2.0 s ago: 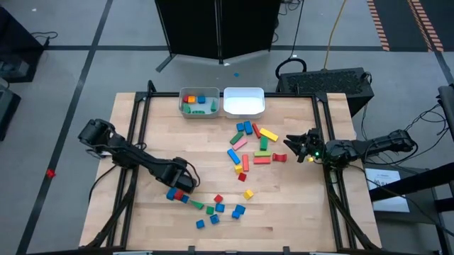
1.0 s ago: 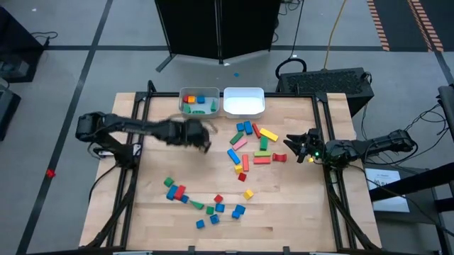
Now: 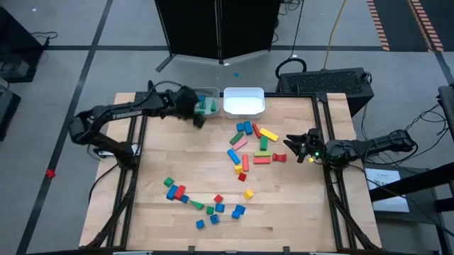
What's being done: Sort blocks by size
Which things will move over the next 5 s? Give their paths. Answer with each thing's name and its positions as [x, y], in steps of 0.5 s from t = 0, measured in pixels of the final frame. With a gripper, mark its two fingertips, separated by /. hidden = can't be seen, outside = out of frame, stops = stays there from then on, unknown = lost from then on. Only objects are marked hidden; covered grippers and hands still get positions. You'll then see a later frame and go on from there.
green cube: [169, 182] [169, 182] hidden hidden hidden hidden hidden [201, 98] hidden [208, 111] [208, 111]
robot's left gripper: [195, 114]/[203, 120] [174, 158]/[182, 167] [165, 172]/[174, 180] [163, 176]/[172, 184] [166, 178]/[173, 188] [172, 182]/[174, 187] [188, 161]/[191, 164] [199, 99]/[203, 101] [197, 94]/[204, 99] [184, 140]/[189, 147] [169, 173]/[175, 180]

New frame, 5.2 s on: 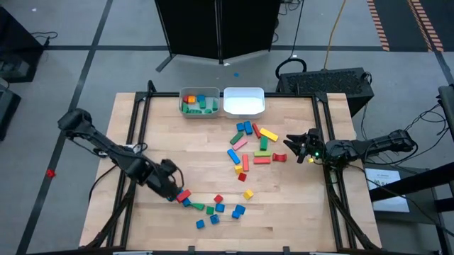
long blue block: [175, 193] [175, 193] [177, 193] [181, 177] [190, 143] [201, 106] hidden hidden hidden hidden [196, 106]
robot's left gripper: [169, 183]/[176, 190] [165, 191]/[172, 199] [169, 192]/[175, 200] [174, 189]/[178, 193] [187, 147]/[191, 150] [194, 103]/[198, 104] [196, 107]/[204, 110] [215, 104]/[219, 111] [250, 120]/[253, 129] [259, 125]/[263, 133] [265, 139]/[266, 148]
robot's right gripper: [284, 140]/[286, 136] [284, 140]/[286, 136] [284, 140]/[286, 136] [284, 140]/[287, 136] [284, 140]/[287, 136] [284, 140]/[287, 136] [284, 140]/[286, 136] [285, 138]/[287, 134] [284, 139]/[287, 135] [282, 146]/[284, 142] [282, 161]/[282, 156]

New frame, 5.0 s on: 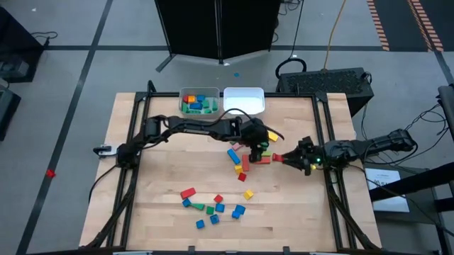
long green block: [264, 143] hidden hidden hidden hidden hidden hidden hidden hidden hidden [238, 145]
robot's left gripper: [265, 139]/[266, 148] [270, 139]/[267, 148] [272, 133]/[273, 142] [261, 140]/[264, 149] [245, 144]/[248, 153] [248, 146]/[242, 154] [249, 145]/[241, 151] [248, 144]/[241, 149] [242, 140]/[234, 145] [237, 130]/[244, 137] [236, 136]/[243, 142]

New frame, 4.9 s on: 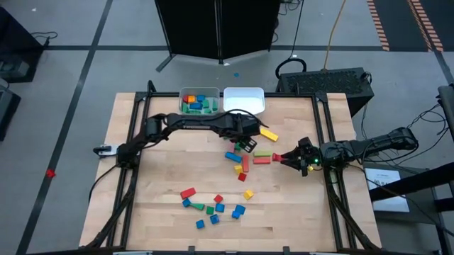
long green block: [238, 145] hidden hidden hidden hidden hidden [244, 103] stops
long red block: hidden hidden hidden hidden [250, 130] [250, 130] [250, 130] hidden hidden [262, 147] [260, 147]
robot's left gripper: [236, 135]/[243, 141] [236, 143]/[243, 148] [244, 145]/[248, 147] [243, 102]/[246, 104] [236, 97]/[245, 106] [241, 118]/[251, 127] [240, 120]/[251, 128] [241, 125]/[252, 132] [246, 132]/[253, 136] [255, 147]/[260, 153] [252, 142]/[259, 151]

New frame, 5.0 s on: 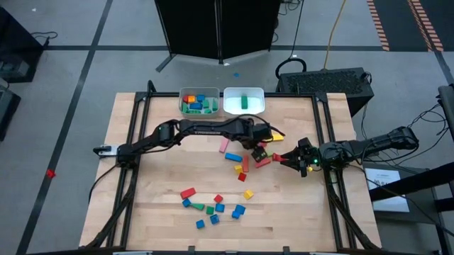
robot's left gripper: [252, 142]/[259, 151] [248, 136]/[255, 145] [250, 142]/[253, 146] [254, 122]/[257, 126] [242, 98]/[249, 104] [234, 121]/[243, 133] [235, 126]/[243, 138] [234, 132]/[240, 140] [238, 135]/[240, 139] [225, 110]/[228, 114] [201, 97]/[204, 101]

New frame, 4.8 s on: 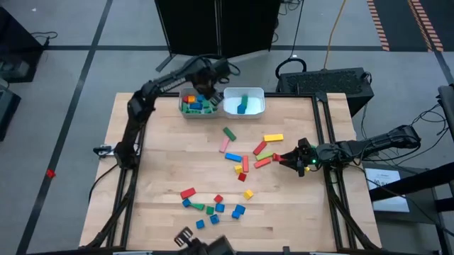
long dark green block: [230, 134] [230, 134] [230, 134] [230, 134] [230, 135] [230, 140] [232, 146] [233, 147] [235, 147] [237, 146] [239, 146]
long pink block: [224, 145] [224, 145] [224, 145] [224, 145] [225, 145] [225, 151] [225, 160] stops
robot's left gripper: [203, 92]/[207, 96] [200, 100]/[205, 108] [232, 115]/[231, 126] [237, 131]/[232, 141] [231, 129]/[228, 138] [230, 136]/[227, 142] [235, 150]/[233, 155] [232, 139]/[231, 144] [232, 140]/[230, 149] [231, 144]/[229, 152] [237, 144]/[237, 147]

